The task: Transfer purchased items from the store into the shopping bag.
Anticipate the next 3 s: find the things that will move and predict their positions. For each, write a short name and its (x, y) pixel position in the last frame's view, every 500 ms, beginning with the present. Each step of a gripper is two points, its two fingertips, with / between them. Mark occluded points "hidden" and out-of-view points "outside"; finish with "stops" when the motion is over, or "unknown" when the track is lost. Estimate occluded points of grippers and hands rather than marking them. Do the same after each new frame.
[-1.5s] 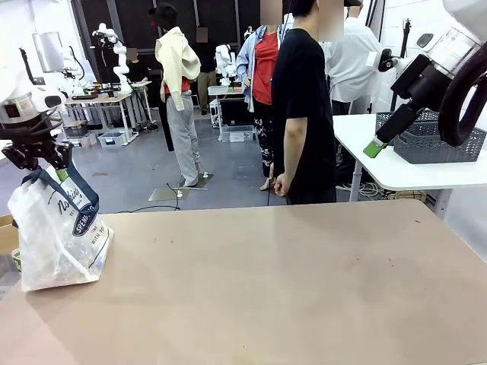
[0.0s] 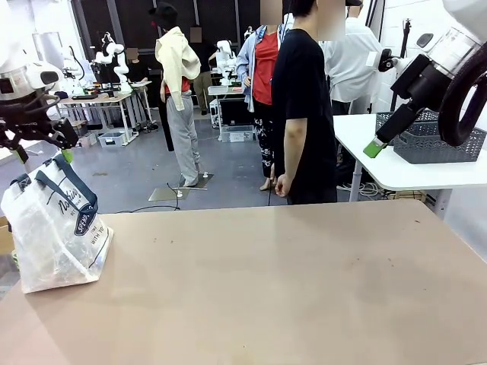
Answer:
robot's left gripper: (68, 161)/(27, 161) (68, 162)/(28, 162) (83, 158)/(51, 150) (101, 146)/(86, 133) (117, 154)/(113, 147) (116, 161)/(118, 151) (119, 160)/(122, 150)

